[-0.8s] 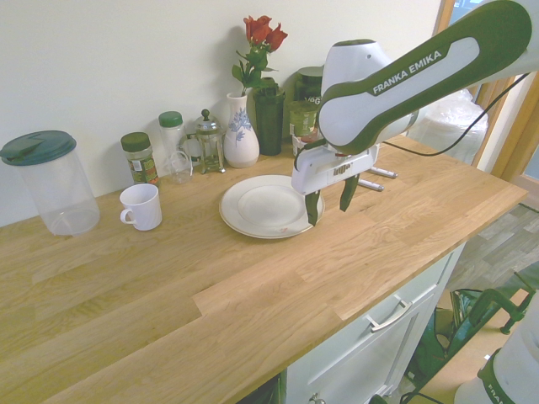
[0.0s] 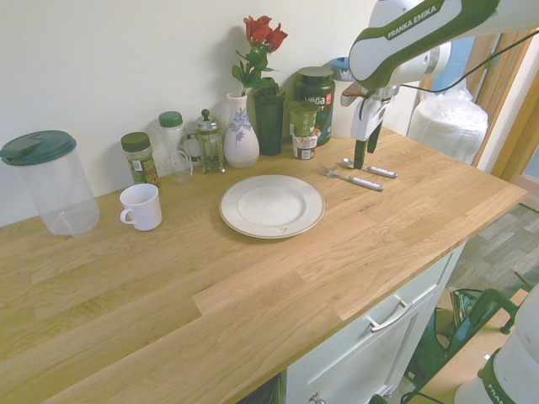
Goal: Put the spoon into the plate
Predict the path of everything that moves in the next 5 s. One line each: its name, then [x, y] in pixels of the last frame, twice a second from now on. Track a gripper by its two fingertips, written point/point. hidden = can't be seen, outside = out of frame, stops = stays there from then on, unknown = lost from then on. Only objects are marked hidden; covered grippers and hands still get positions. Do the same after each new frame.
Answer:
spoon with white handle: [370, 168] [370, 168] [370, 168] [372, 168] [375, 168] [356, 165] [334, 162] [307, 177] [277, 198] [264, 208] [264, 208]
gripper: [371, 150]/[360, 164] [378, 152]/[368, 164] [375, 161]/[366, 172] [379, 164]/[374, 170] [379, 168]/[378, 169] [386, 152]/[386, 153] [344, 154]/[343, 155] [283, 194]/[282, 194] [276, 204]/[274, 205] [269, 209]/[268, 209] [269, 209]/[268, 209]

